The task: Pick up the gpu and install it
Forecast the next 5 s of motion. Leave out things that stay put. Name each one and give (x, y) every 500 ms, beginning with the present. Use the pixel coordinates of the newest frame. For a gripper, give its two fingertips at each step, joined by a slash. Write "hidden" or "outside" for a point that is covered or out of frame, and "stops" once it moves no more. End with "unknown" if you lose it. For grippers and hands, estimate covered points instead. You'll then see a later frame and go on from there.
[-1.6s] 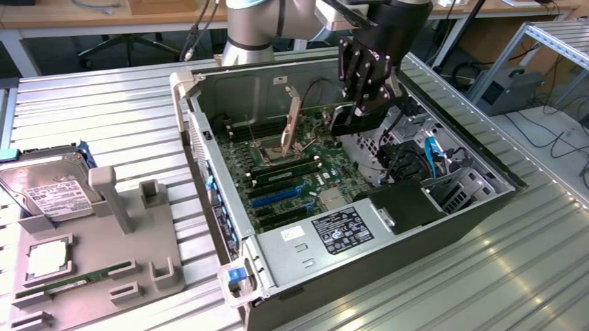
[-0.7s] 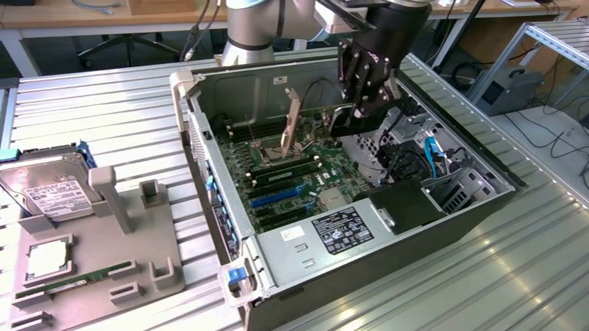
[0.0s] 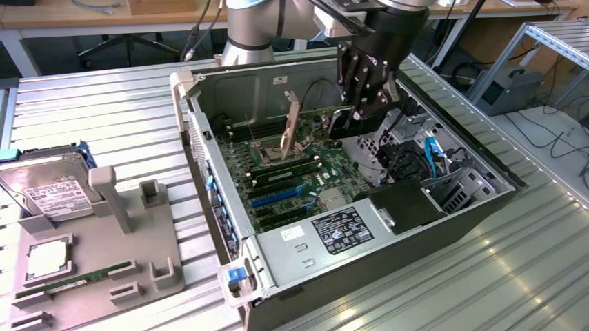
graphics card with metal bracket: (337, 117) (336, 118) (336, 120) (335, 121) (335, 122) (334, 123) (334, 123) (333, 125) (332, 127) (331, 129) (330, 131)
black robot gripper: (358, 118)/(352, 108) (357, 119)/(351, 109) (356, 121)/(350, 111) (355, 122)/(349, 112) (354, 124)/(349, 114) (353, 125)/(348, 115) (353, 125)/(348, 115) (352, 127)/(347, 117) (350, 129)/(346, 119) (349, 131)/(344, 121) (348, 133)/(343, 123)

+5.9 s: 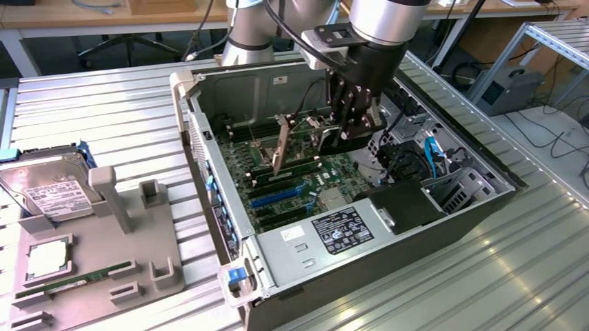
graphics card with metal bracket: (328, 135) (328, 136) (326, 137) (325, 139) (324, 141) (323, 141) (323, 142) (322, 142) (320, 144) (316, 147) (314, 148)
black robot gripper: (345, 137)/(341, 127) (344, 138)/(340, 128) (343, 140)/(338, 130) (342, 141)/(337, 131) (341, 143)/(336, 132) (339, 144)/(335, 134) (338, 145)/(334, 134) (338, 145)/(333, 135) (336, 147)/(331, 137) (333, 150)/(328, 140) (330, 151)/(326, 141)

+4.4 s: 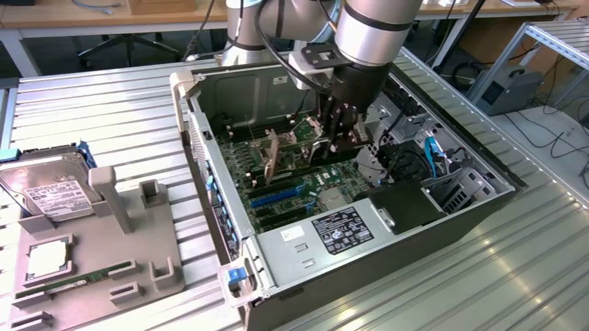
graphics card with metal bracket: (317, 147) (314, 148) (312, 150) (309, 152) (304, 155) (298, 160) (293, 164) (289, 166) (286, 169) (283, 170) (281, 172)
black robot gripper: (333, 150)/(329, 140) (331, 151)/(326, 141) (329, 152)/(324, 142) (326, 154)/(321, 144) (321, 158)/(317, 147) (315, 163)/(311, 153) (310, 167)/(306, 157) (306, 170)/(303, 160) (304, 172)/(300, 162) (302, 174)/(298, 164) (300, 175)/(296, 165)

